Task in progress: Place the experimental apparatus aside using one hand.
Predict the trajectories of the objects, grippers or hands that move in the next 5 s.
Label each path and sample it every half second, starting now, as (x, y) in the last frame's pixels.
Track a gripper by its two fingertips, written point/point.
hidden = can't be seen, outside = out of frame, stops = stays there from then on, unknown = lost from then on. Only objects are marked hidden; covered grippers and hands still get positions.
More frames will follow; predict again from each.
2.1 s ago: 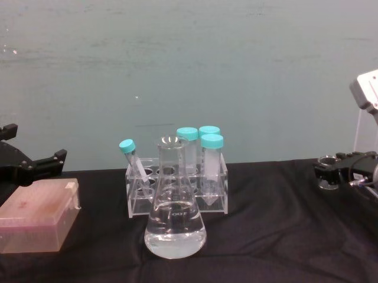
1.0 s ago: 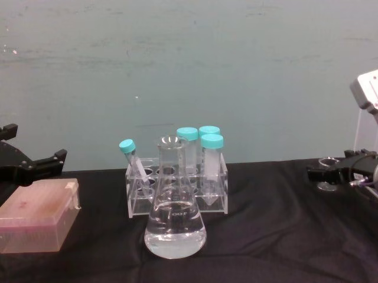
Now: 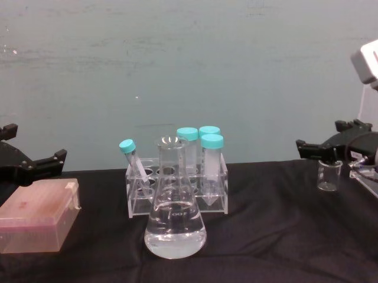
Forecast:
robot's right gripper: (301, 144)/(339, 125) (287, 137)/(324, 114) (263, 151)/(295, 122) (233, 164)/(258, 133) (213, 170)/(236, 139) (199, 172)/(221, 141) (189, 175)/(209, 143) (181, 166)/(201, 137) (176, 165)/(196, 140) (170, 170)/(189, 146) (160, 178)/(179, 153)

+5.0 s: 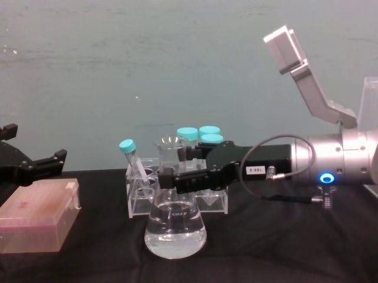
glass conical flask with clear liquid: (175, 203) (175, 203) (175, 203) (175, 203) (175, 202) (176, 202) (177, 201) (181, 193) (192, 186) (216, 181) (250, 177)
robot's right gripper: (160, 178)/(179, 153) (157, 179)/(176, 153) (155, 178)/(175, 153) (154, 177)/(174, 152) (154, 177)/(173, 153) (159, 170)/(168, 158) (160, 169)/(169, 158) (167, 160)/(176, 149) (177, 152)/(186, 141) (202, 143)/(211, 131) (238, 146)/(248, 135)

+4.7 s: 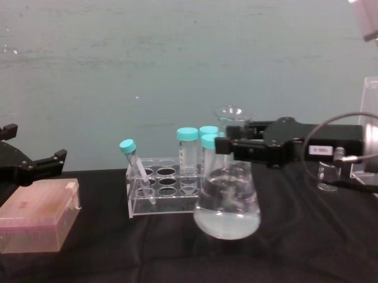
glass conical flask with clear liquid: (229, 179) (264, 176) (297, 167) (315, 164) (333, 163) (342, 166) (347, 170) (348, 172) (347, 172) (348, 175) (349, 178)
robot's right gripper: (216, 143)/(225, 132) (252, 142)/(262, 131) (287, 133)/(299, 124) (310, 127)/(323, 120) (324, 129)/(337, 122) (335, 133)/(348, 126) (337, 138)/(351, 131) (340, 139)/(354, 132) (339, 139)/(353, 132) (342, 142)/(356, 135) (341, 146)/(354, 140)

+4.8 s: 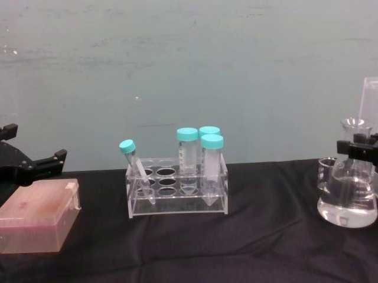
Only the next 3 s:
robot's right gripper: (341, 145)/(355, 139) (340, 146)/(354, 140) (338, 147)/(356, 138) (333, 149)/(363, 136) (338, 150)/(369, 135) (352, 152)/outside (352, 162)/outside

